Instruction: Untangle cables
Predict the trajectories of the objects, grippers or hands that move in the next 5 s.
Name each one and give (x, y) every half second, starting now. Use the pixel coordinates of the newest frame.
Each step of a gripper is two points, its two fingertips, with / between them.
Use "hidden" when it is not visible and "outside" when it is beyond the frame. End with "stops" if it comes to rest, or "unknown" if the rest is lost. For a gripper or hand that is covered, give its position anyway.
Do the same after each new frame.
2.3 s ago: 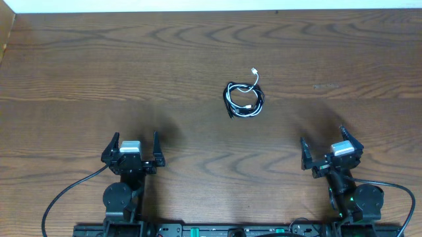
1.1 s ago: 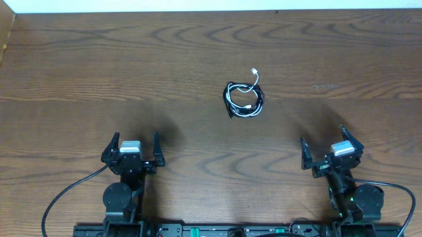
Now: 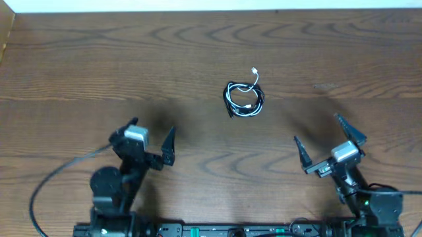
black cable: (243, 99) (243, 99) (243, 99) (243, 99) (243, 99) (244, 99) (247, 100) (248, 100) (254, 102) (257, 106) (253, 107)
white cable: (245, 97) (245, 97) (245, 97) (245, 97) (245, 97) (246, 97) (249, 97) (249, 98) (257, 100) (259, 106) (255, 107)
robot's left gripper: (139, 120)/(173, 128) (149, 93)/(182, 100) (186, 84)/(216, 93) (204, 84)/(228, 83) (209, 93)/(224, 89) (210, 94)/(225, 90) (216, 98)/(229, 95) (225, 100)/(226, 100) (239, 96)/(240, 95) (253, 101)/(255, 101) (247, 94)/(248, 94)
robot's right gripper: (295, 136)/(333, 116) (292, 114)/(324, 88) (286, 96)/(312, 75) (283, 100)/(300, 86) (287, 97)/(302, 87) (287, 98)/(303, 88) (287, 100)/(303, 90) (287, 101)/(303, 91) (291, 87)/(306, 84) (275, 91)/(286, 91) (269, 96)/(278, 97)

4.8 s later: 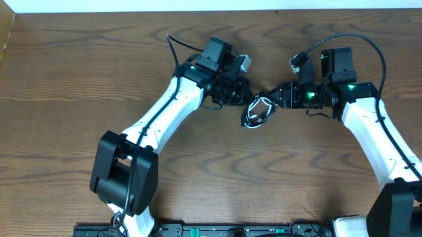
black cable: (258, 109) (245, 105) (246, 107) (248, 111) (253, 116) (253, 116) (252, 115) (251, 114) (251, 114) (246, 110) (243, 105)
white cable: (259, 109) (248, 104) (248, 106) (251, 109) (256, 114) (254, 113) (253, 112) (252, 111) (252, 111) (247, 107) (243, 100)
robot's left gripper: (252, 99)/(253, 99) (247, 94)/(248, 94) (241, 102)/(242, 102) (237, 105)/(238, 105) (231, 109)/(240, 109) (231, 105)/(245, 105) (234, 107)/(240, 106) (233, 104)/(238, 103) (234, 103)/(235, 103) (235, 106)/(236, 106) (249, 95)/(250, 95)
robot's right gripper: (268, 95)/(277, 96) (272, 96)/(281, 98) (269, 97)/(280, 99) (269, 98)/(279, 100) (268, 99)/(280, 102) (269, 99)/(282, 102) (269, 100)/(283, 103) (270, 100)/(284, 103) (270, 100)/(284, 103) (262, 102)/(276, 104) (263, 102)/(277, 104)

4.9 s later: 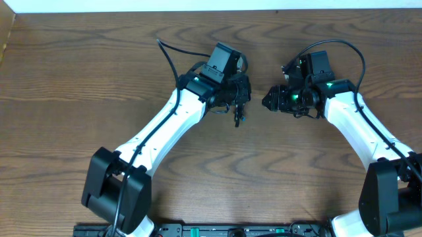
black cable: (241, 105) (250, 103) (258, 101) (257, 103) (257, 106) (257, 106) (257, 106) (258, 106) (257, 107) (252, 115) (245, 113)
white cable: (241, 101) (251, 95) (259, 93) (259, 98) (258, 103) (258, 103) (258, 103) (259, 103) (258, 106) (253, 112) (249, 112)
robot's left gripper: (247, 94)/(248, 93) (254, 88)/(255, 88) (261, 82)/(262, 81) (262, 65)/(263, 65) (240, 84)/(241, 83) (231, 89)/(239, 87) (233, 90)/(240, 89) (234, 94)/(242, 94) (235, 100)/(240, 101) (233, 104)/(234, 104) (239, 100)/(240, 100)
robot's right gripper: (263, 102)/(277, 104) (263, 99)/(277, 102) (260, 94)/(274, 97) (270, 106)/(283, 112) (275, 106)/(286, 111) (273, 106)/(286, 111) (272, 105)/(286, 111) (272, 106)/(286, 111) (272, 106)/(286, 111) (271, 106)/(285, 111) (260, 104)/(271, 107)

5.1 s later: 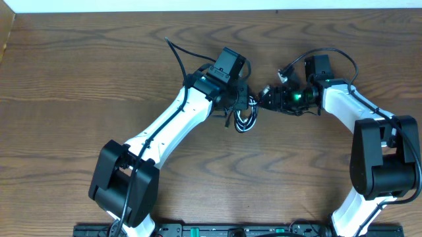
black cable: (244, 113) (241, 109) (235, 97) (237, 99) (233, 88) (230, 78) (228, 84) (227, 114) (232, 117) (241, 119) (261, 124)
white cable: (248, 111) (243, 108) (237, 95) (239, 97) (237, 85) (235, 72) (230, 80) (229, 111) (232, 115) (241, 116) (260, 121)
robot's left gripper: (241, 101)/(242, 101) (245, 93)/(245, 93) (241, 79)/(242, 79) (242, 80)/(243, 79) (242, 79)/(243, 79) (237, 55)/(238, 55) (232, 61)/(233, 61) (233, 95)/(234, 95) (242, 103)/(258, 105) (251, 86)/(252, 87) (246, 96)/(256, 100)
robot's right gripper: (258, 103)/(268, 106) (252, 95)/(257, 97) (240, 83)/(247, 90) (239, 76)/(247, 85) (229, 82)/(237, 91) (226, 100)/(233, 108) (237, 97)/(244, 103) (266, 94)/(276, 98) (295, 88)/(307, 95) (292, 93)/(305, 100) (299, 92)/(314, 99)

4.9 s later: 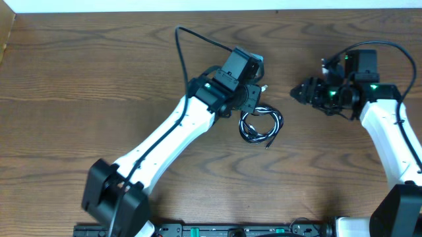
black cable: (261, 124) (261, 124) (261, 124) (262, 120) (262, 106) (261, 92) (259, 93) (253, 94) (250, 98) (248, 101) (250, 96)
white cable: (260, 121) (260, 121) (260, 121) (261, 117) (260, 103) (259, 89) (258, 90) (252, 92) (250, 95) (247, 99) (250, 94)
robot's left gripper: (245, 93)/(255, 96) (245, 103)/(256, 109) (248, 103)/(256, 109) (252, 109)/(253, 109) (246, 88)/(248, 88) (242, 88)/(243, 88) (247, 92)/(248, 92) (234, 86)/(235, 86) (236, 88)/(238, 88) (241, 92)/(242, 92) (245, 93)/(246, 93)
robot's right gripper: (293, 92)/(308, 99) (303, 96)/(319, 103) (302, 98)/(319, 105) (302, 98)/(319, 105) (287, 90)/(299, 94) (260, 80)/(271, 85) (257, 82)/(269, 86) (284, 76)/(296, 82) (252, 81)/(263, 83) (239, 86)/(247, 88) (242, 90)/(248, 93)

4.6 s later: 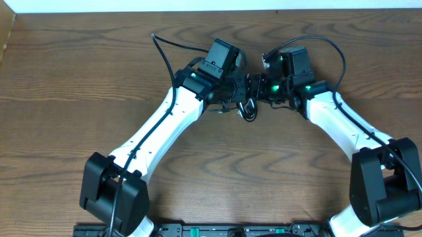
black cable: (247, 102) (250, 95) (253, 88) (257, 86) (261, 85) (265, 84) (265, 89) (270, 92) (270, 84) (273, 89) (273, 89)
white cable: (247, 99) (250, 93) (254, 87) (256, 85) (259, 83) (261, 80) (261, 82) (265, 88) (263, 84) (267, 88) (267, 88)
robot's left gripper: (242, 92)/(243, 92) (244, 92)/(245, 92) (230, 90)/(231, 90) (215, 91)/(217, 92) (241, 80)/(242, 81) (260, 74)/(260, 74) (259, 77)/(260, 77) (253, 85)/(254, 85) (230, 93)/(243, 93) (208, 90)/(221, 89) (232, 93)/(245, 92)
robot's right gripper: (238, 87)/(247, 90) (245, 91)/(247, 92) (268, 76)/(268, 76) (316, 68)/(316, 68) (296, 77)/(306, 84) (269, 90)/(280, 96) (263, 87)/(268, 90) (270, 91)/(270, 91) (280, 84)/(280, 84) (284, 87)/(284, 87) (284, 87)/(284, 87)

